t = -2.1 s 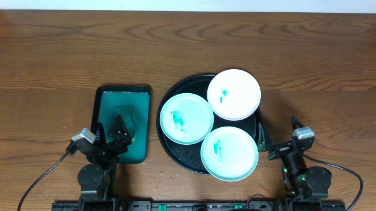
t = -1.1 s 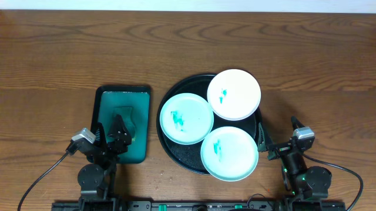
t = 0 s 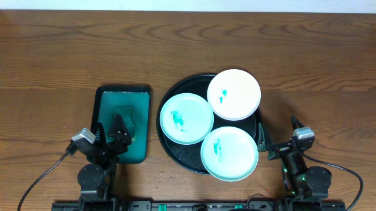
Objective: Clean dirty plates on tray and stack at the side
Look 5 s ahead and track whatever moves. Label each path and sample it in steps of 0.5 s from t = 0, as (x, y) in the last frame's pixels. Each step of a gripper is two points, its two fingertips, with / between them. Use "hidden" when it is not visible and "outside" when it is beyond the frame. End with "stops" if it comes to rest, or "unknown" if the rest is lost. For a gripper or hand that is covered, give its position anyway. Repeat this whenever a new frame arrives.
robot's left gripper: (101, 124)/(118, 116) (101, 123)/(118, 116) (111, 123)/(130, 118) (110, 112)/(133, 105) (108, 121)/(132, 112) (108, 121)/(132, 113) (108, 119)/(132, 110) stops
robot's right gripper: (262, 123)/(291, 118) (262, 123)/(291, 118) (262, 123)/(291, 118) (262, 123)/(291, 118) (262, 123)/(291, 118) (266, 121)/(296, 117) (262, 121)/(292, 114) (264, 89)/(292, 92) (244, 111)/(271, 118) (224, 113)/(250, 113) (207, 108)/(231, 110)

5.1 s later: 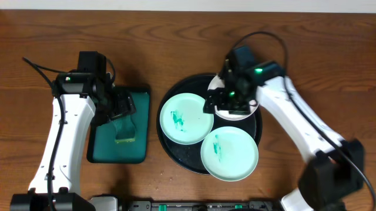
green sponge: (124, 124) (124, 124) (124, 124) (124, 124) (124, 124) (124, 124) (124, 125) (122, 122) (110, 105) (99, 87) (94, 83)
robot's left gripper: (108, 118)/(132, 110) (108, 118)/(132, 110) (108, 118)/(132, 110) (108, 118)/(132, 110) (111, 117)/(130, 110) (111, 113)/(113, 113) (114, 124)/(126, 120) (125, 124)/(127, 124) (122, 117)/(123, 117) (99, 102)/(101, 101) (93, 99)/(95, 99)
robot's right gripper: (205, 110)/(228, 112) (200, 113)/(218, 117) (203, 116)/(214, 119) (206, 118)/(213, 120) (210, 119)/(210, 119) stops

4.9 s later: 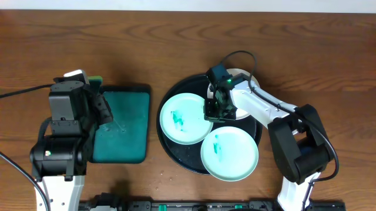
green sponge: (94, 83) (107, 103) (128, 119) (153, 116) (179, 119) (198, 123) (192, 122) (172, 114) (181, 114) (191, 118) (189, 118)
mint green plate: (229, 154) (229, 154) (229, 154) (229, 154) (228, 154) (226, 157) stops
robot's left gripper: (93, 99)/(95, 99) (104, 108)/(106, 108) (120, 121)/(122, 121) (160, 112)/(161, 112) (176, 117)/(177, 116) (205, 123)/(206, 122) (181, 119)/(182, 119) (163, 111)/(164, 111) (186, 113)/(187, 113) (196, 117)/(198, 117) (187, 115)/(189, 115)

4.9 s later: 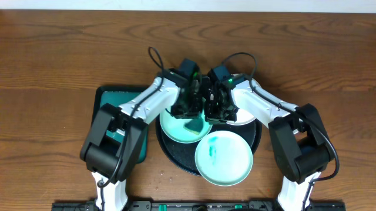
green sponge: (196, 120) (164, 113) (140, 112) (122, 111) (114, 115) stops
mint green plate: (186, 117) (186, 118) (186, 119) (185, 117) (181, 120) (181, 104) (204, 102) (210, 99) (208, 99) (205, 97) (204, 94)
mint green plate: (224, 158) (224, 158) (227, 158) (231, 157) stops
robot's left gripper: (194, 116)/(195, 116) (161, 108)/(162, 107) (137, 108)/(138, 108) (115, 107)/(117, 106) (109, 111)/(110, 111) stops
robot's right gripper: (211, 123)/(211, 123) (211, 123)/(211, 123) (210, 126)/(210, 126) (220, 121)/(220, 121) (205, 125)/(205, 125) (209, 102)/(209, 102) (239, 98)/(239, 98) (235, 90)/(235, 90) (220, 91)/(220, 91) (209, 89)/(209, 89) (207, 87)/(207, 87)

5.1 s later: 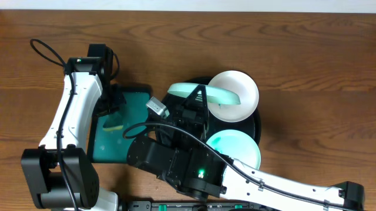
mint green plate: (204, 94) (203, 93) (201, 98) (200, 87) (279, 64) (323, 85) (330, 98) stops
mint green plate: (231, 157) (231, 157) (231, 157) (231, 157) (231, 157) (231, 157) (231, 157) (231, 157) (231, 157) (231, 157) (223, 153)
robot's right gripper: (207, 87)/(207, 87) (206, 86)/(206, 86) (213, 81)/(213, 81) (219, 79)/(219, 79) (321, 78)/(321, 78) (341, 110)/(341, 110) (336, 95)/(348, 119) (275, 86)/(298, 99) (248, 123)/(272, 133) (247, 152)/(264, 159) (248, 158)/(248, 158)

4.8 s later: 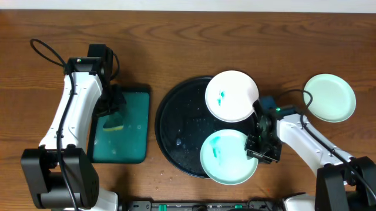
green sponge: (115, 116) (115, 116) (119, 115) (125, 118) (126, 116) (131, 112) (168, 118) (185, 127) (196, 136) (206, 145) (186, 140)
mint green plate: (229, 157) (213, 148) (204, 143) (201, 141) (200, 141) (200, 141) (200, 141) (199, 141) (198, 141) (197, 141) (194, 139)
white plate: (232, 96) (232, 96) (232, 96) (232, 96) (232, 96) (232, 96) (232, 96) (233, 97) (234, 98) (236, 98) (237, 102)
robot's left gripper: (109, 112)/(111, 112) (109, 112)/(111, 112) (113, 110)/(115, 110) (124, 117)/(125, 116) (125, 113)/(126, 113) (124, 109)/(125, 108) (170, 116)/(171, 116) (186, 132)/(188, 132) (215, 143)/(216, 143) (205, 145)/(206, 145) (175, 137)/(176, 137)
robot's right gripper: (248, 157)/(256, 160) (237, 152)/(237, 152) (227, 142)/(227, 142) (224, 142)/(224, 142) (224, 142)/(224, 142) (224, 142)/(224, 142) (224, 142)/(224, 142) (224, 142)/(224, 142) (224, 142)/(224, 142) (222, 144)/(222, 144) (219, 145)/(219, 145)

